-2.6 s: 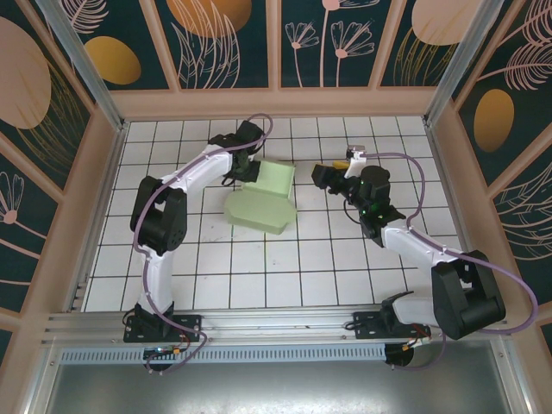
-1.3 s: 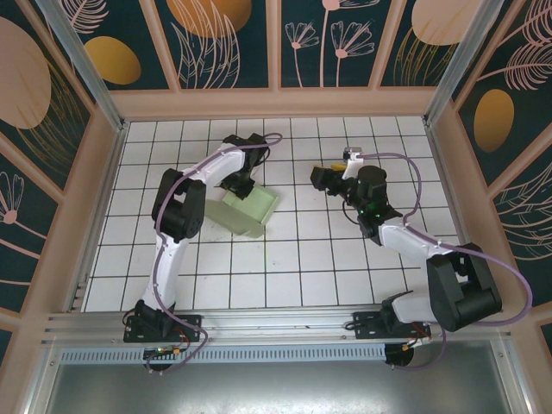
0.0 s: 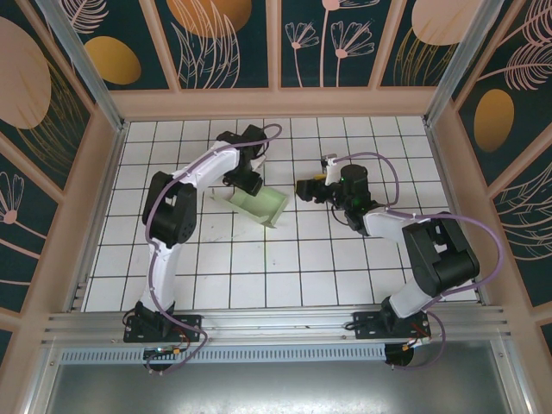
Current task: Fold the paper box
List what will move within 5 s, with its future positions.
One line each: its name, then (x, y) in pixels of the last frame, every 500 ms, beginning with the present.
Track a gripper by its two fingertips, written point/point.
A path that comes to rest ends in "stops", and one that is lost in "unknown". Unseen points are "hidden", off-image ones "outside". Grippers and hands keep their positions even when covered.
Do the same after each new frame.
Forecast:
light green paper box: (254, 205) (250, 202) (254, 203) (264, 195) (274, 187) (272, 183) (270, 182) (269, 194) (258, 209) stops
robot's left gripper: (236, 184)/(250, 192) (232, 193)/(236, 195) (237, 189)/(237, 189) (254, 166)/(254, 166) (270, 156)/(270, 156) (279, 154)/(279, 154) (277, 153)/(277, 153) (270, 160)/(270, 160) (250, 197)/(250, 197) (248, 196)/(249, 197) (244, 194)/(251, 201)
robot's right gripper: (297, 182)/(314, 178) (297, 183)/(314, 179) (298, 181)/(314, 177) (316, 162)/(333, 161) (330, 162)/(344, 165) (299, 162)/(310, 161) (300, 161)/(310, 160) (327, 159)/(340, 160) (331, 164)/(348, 165) stops

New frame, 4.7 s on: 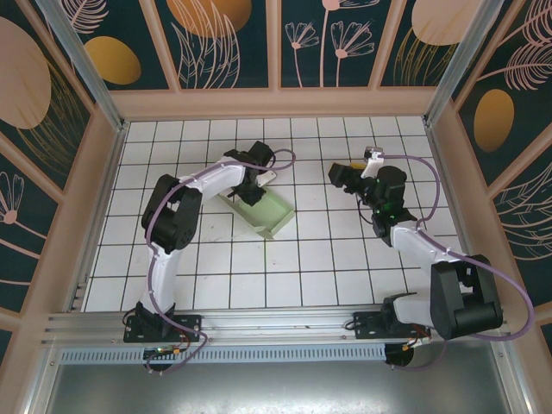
light green paper box: (260, 211) (260, 211) (260, 211) (266, 205) (278, 196) (295, 185) (295, 181) (296, 178) stops
robot's left gripper: (247, 196)/(249, 198) (242, 186)/(253, 196) (191, 139)/(222, 140) (164, 166)/(191, 153) (179, 168)/(205, 157) (196, 174)/(220, 165) (201, 175)/(225, 168) (201, 176)/(226, 169) (203, 180)/(227, 173) stops
robot's right gripper: (333, 164)/(350, 165) (333, 163)/(350, 164) (302, 171)/(321, 167) (264, 192)/(282, 184) (313, 192)/(331, 193) (322, 179)/(339, 175) (319, 184)/(322, 182) (322, 184)/(322, 184) (323, 190)/(326, 189) (317, 185)/(327, 182) (320, 185)/(323, 184)

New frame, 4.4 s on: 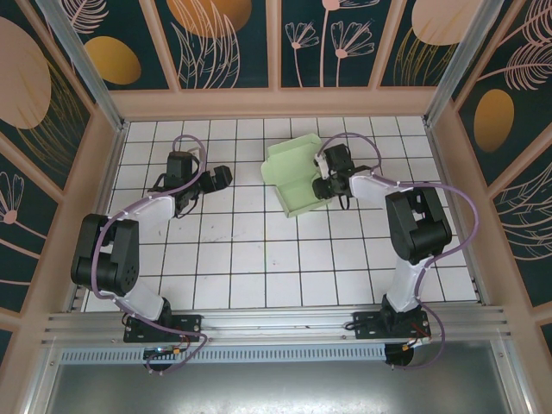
light green paper box: (297, 174) (298, 174) (299, 169) (301, 157) (305, 166) (309, 167) (307, 169) (307, 168) (309, 166) stops
robot's left gripper: (203, 181)/(227, 174) (203, 182)/(227, 176) (203, 181)/(227, 175) (226, 183)/(246, 177) (279, 165)/(288, 165) (288, 165)/(296, 164) (291, 165)/(299, 163) (293, 163)/(301, 161) stops
robot's right gripper: (319, 189)/(328, 186) (319, 184)/(324, 183) (322, 184)/(322, 184) (321, 160)/(321, 160) (312, 165)/(312, 165) (309, 164)/(309, 164) (311, 164)/(311, 164) (310, 161)/(310, 161) (310, 159)/(310, 159) stops

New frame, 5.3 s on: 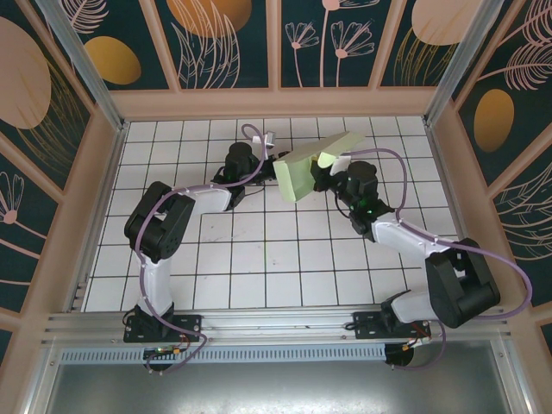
light green paper box: (310, 165) (310, 162) (308, 167) (307, 178) (310, 183) (308, 189) (304, 180) (307, 177) stops
robot's left gripper: (296, 163)/(304, 159) (295, 163)/(304, 159) (295, 168)/(304, 164) (295, 176)/(305, 171) (284, 183)/(298, 177) (241, 177)/(258, 166) (232, 179)/(251, 168) (230, 178)/(250, 168) (232, 178)/(252, 169) (236, 159)/(260, 159) (256, 152)/(273, 162)
robot's right gripper: (312, 159)/(313, 159) (311, 158)/(312, 158) (314, 163)/(314, 163) (317, 171)/(317, 171) (324, 180)/(325, 179) (326, 197)/(327, 197) (325, 193)/(325, 193) (328, 200)/(334, 199) (323, 195)/(340, 195) (328, 172)/(351, 170) (329, 177)/(350, 173)

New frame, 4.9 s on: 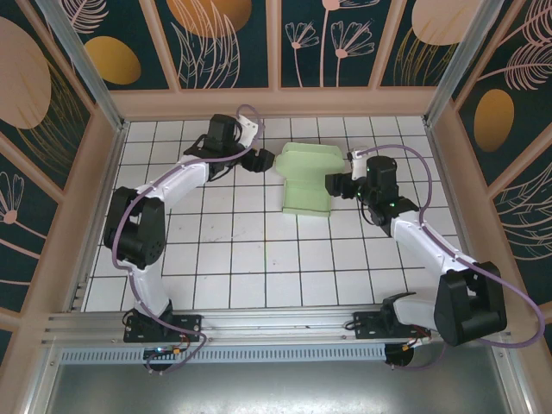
robot's left gripper: (254, 148)/(272, 157) (265, 150)/(277, 161) (278, 155)/(283, 161) (281, 162)/(281, 162) (277, 157)/(283, 166) (266, 152)/(275, 168) (277, 144)/(282, 160) (283, 155)/(284, 159) (283, 158)/(283, 158) (279, 162)/(279, 162) (280, 162)/(280, 162)
robot's right gripper: (329, 176)/(350, 172) (329, 180)/(350, 175) (329, 180)/(350, 175) (330, 183)/(350, 179) (330, 183)/(351, 179) (330, 185)/(351, 181) (330, 185)/(351, 181) (330, 185)/(351, 181) (334, 183)/(355, 179) (347, 174)/(368, 170) (343, 174)/(362, 161)

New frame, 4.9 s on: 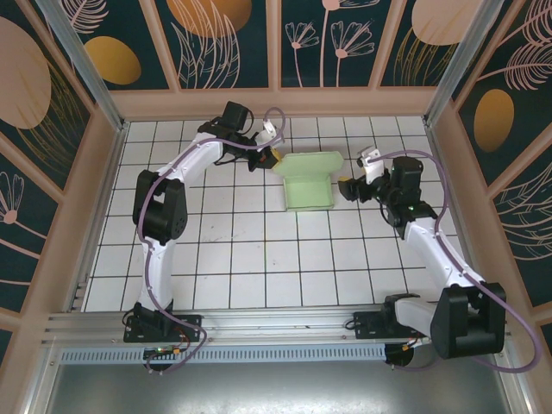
light green paper box: (308, 179) (308, 181) (308, 181) (308, 180) (309, 178) (312, 174) (314, 169) (316, 165) (315, 168) (314, 171) (313, 174)
robot's left gripper: (280, 162)/(280, 162) (280, 163)/(280, 163) (280, 165)/(280, 165) (280, 164)/(280, 164) (280, 165)/(280, 165) (281, 152)/(281, 152) (286, 146)/(286, 146) (293, 144)/(293, 144) (295, 142)/(295, 142) (293, 153)/(293, 153) (292, 156)/(292, 156)
robot's right gripper: (341, 178)/(360, 166) (347, 170)/(359, 153) (335, 165)/(341, 147) (336, 163)/(338, 156) (336, 161)/(336, 161) (335, 165)/(335, 165) (340, 157)/(340, 157) (343, 155)/(343, 155) (344, 154)/(344, 154) (340, 165)/(340, 165) (338, 169)/(338, 169)

